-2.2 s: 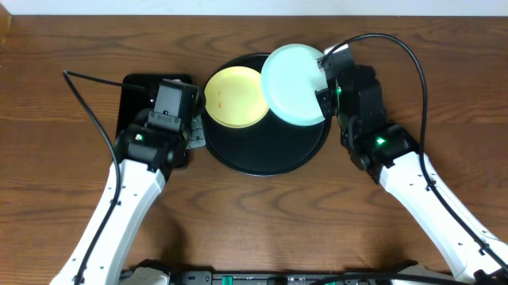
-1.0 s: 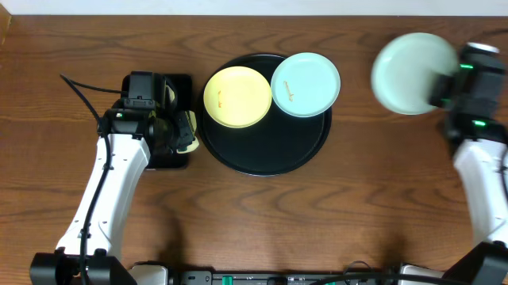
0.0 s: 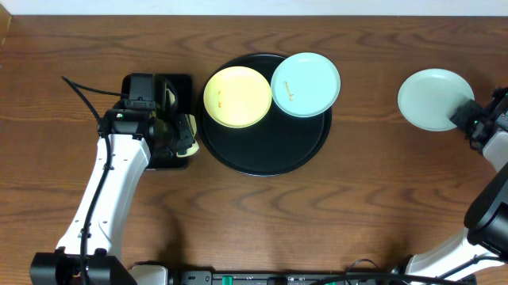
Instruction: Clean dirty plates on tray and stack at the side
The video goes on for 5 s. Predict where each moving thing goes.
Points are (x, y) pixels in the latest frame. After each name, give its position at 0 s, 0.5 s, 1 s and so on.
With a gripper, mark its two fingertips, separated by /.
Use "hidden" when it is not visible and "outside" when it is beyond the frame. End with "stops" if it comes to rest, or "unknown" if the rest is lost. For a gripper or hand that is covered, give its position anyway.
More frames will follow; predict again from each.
pale blue-green plate: (306, 85) (306, 85) (306, 85) (306, 85) (307, 83) (310, 79) (309, 80) (308, 90) (309, 101) (300, 118) (290, 135)
yellow and green sponge: (187, 135) (187, 135) (187, 135) (187, 135) (187, 135) (187, 135) (187, 135) (187, 136) (187, 138) (197, 133) (209, 133)
robot's left gripper: (179, 140)/(187, 138) (179, 139)/(187, 137) (179, 139)/(187, 137) (179, 140)/(187, 138) (179, 140)/(187, 138) (179, 140)/(187, 138) (179, 140)/(187, 138) (179, 141)/(187, 138) (180, 142)/(188, 140) (181, 135)/(189, 134) (200, 135)/(208, 135)
robot's right gripper: (460, 108)/(475, 120) (442, 103)/(458, 113) (376, 80)/(394, 81) (335, 85)/(353, 81) (336, 82)/(348, 80) (338, 89)/(338, 89) (341, 73)/(366, 68) (330, 88)/(348, 83) (338, 87)/(338, 87) (350, 98)/(350, 98) (323, 128)/(323, 128)

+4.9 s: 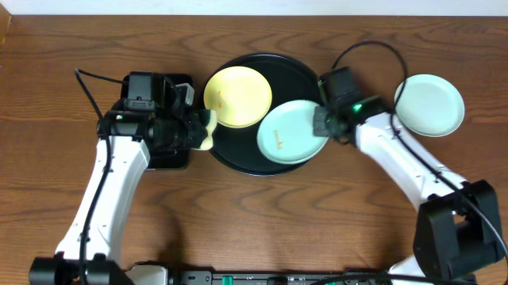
yellow and green sponge: (204, 130) (228, 151) (248, 153) (266, 142) (282, 144) (286, 145) (288, 148) stops
robot's left gripper: (197, 133)/(205, 133) (215, 157)/(221, 158) (242, 159)/(249, 161) (256, 143)/(264, 145) (273, 147)/(280, 148) (277, 149)/(285, 150) (285, 156)/(293, 157) stops
robot's right gripper: (328, 123)/(328, 123) (325, 130)/(325, 130) (328, 134)/(328, 134) stops

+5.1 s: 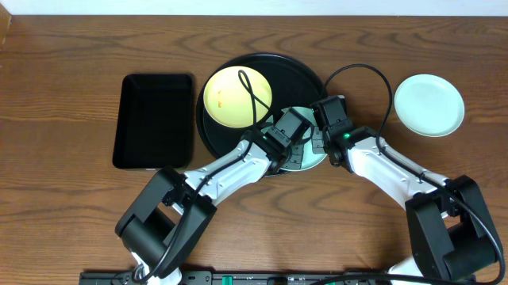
yellow and green sponge: (291, 149) (292, 146) (291, 142) (291, 138) (289, 134) (286, 129) (285, 120) (281, 103) (253, 82) (222, 80) (243, 118)
robot's left gripper: (285, 152)/(293, 153) (285, 146)/(292, 148) (283, 140)/(290, 141) (281, 138)/(288, 140) (276, 129)/(283, 130) (276, 123)/(283, 125) (278, 118)/(285, 120) (274, 103)/(281, 104) (249, 62)/(257, 63) (216, 99)/(224, 99) (240, 127)/(247, 127)
robot's right gripper: (329, 134)/(329, 134) (330, 134)/(330, 134) (330, 134)/(330, 134) (329, 135)/(329, 135) (329, 135)/(329, 135) (329, 135)/(329, 135) (329, 135)/(329, 135) (328, 135)/(328, 135) (327, 134)/(327, 134) (326, 127)/(326, 127) (328, 122)/(328, 122)

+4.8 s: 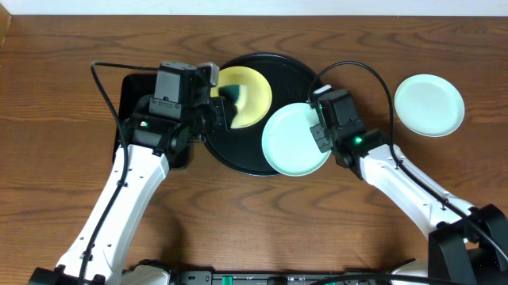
pale blue-green plate: (297, 139) (299, 142) (305, 140) (323, 101) (323, 102) (322, 103) (322, 103) (323, 103) (322, 101) (321, 96) (314, 88)
yellow and green sponge: (231, 103) (262, 140) (281, 149) (271, 145) (205, 129) (166, 126) (164, 133) (160, 124) (164, 132) (156, 116) (150, 113)
robot's left gripper: (229, 110)/(236, 110) (257, 144)/(262, 142) (276, 153)/(280, 150) (264, 149)/(268, 145) (186, 126)/(190, 122) (154, 128)/(161, 126) (160, 140)/(166, 138) (145, 112)/(152, 110) (158, 136)/(164, 134) (152, 127)/(159, 124) (139, 114)/(146, 111)
robot's right gripper: (328, 122)/(328, 122) (327, 120)/(327, 120) (333, 114)/(333, 114) (345, 74)/(345, 74) (338, 76)/(338, 76) (338, 77)/(338, 77) (339, 77)/(339, 77) (339, 77)/(339, 77) (339, 75)/(339, 75) (339, 70)/(339, 70) (333, 65)/(333, 65)

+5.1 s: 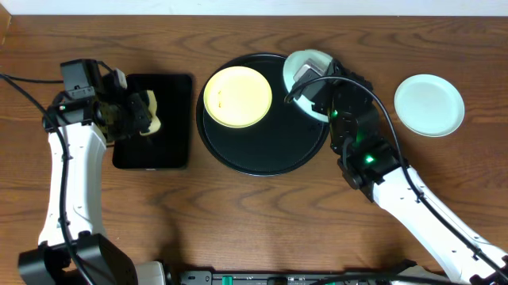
pale blue-green plate: (313, 86) (302, 103) (296, 114) (301, 98) (365, 91) (447, 99) (433, 106) (428, 104) stops
yellow and green sponge: (149, 113) (152, 122) (152, 124) stops
robot's left gripper: (141, 119)/(148, 116) (145, 129)/(151, 126) stops
robot's right gripper: (335, 62)/(335, 62) (325, 90)/(325, 90) (325, 92)/(325, 92) (326, 86)/(326, 86) (422, 64)/(422, 64) (488, 112)/(488, 112) (464, 102)/(482, 112) (381, 82)/(399, 84) (270, 111)/(290, 100) (262, 114)/(279, 108) (261, 114)/(278, 109)

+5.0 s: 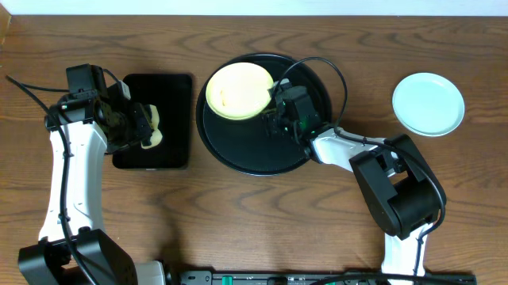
yellow plate: (240, 91) (244, 90) (243, 90) (244, 97) (271, 115) (285, 114) (280, 117) (276, 123) (275, 122) (277, 117) (282, 109)
robot's right gripper: (261, 114)/(278, 109) (283, 117)/(299, 113) (270, 91)/(284, 89) (271, 97)/(272, 97) (311, 95)/(311, 95) (319, 85)/(319, 85) (305, 116)/(314, 117) (299, 110)/(315, 106) (304, 116)/(306, 115) (323, 89)/(323, 89) (319, 97)/(319, 97)

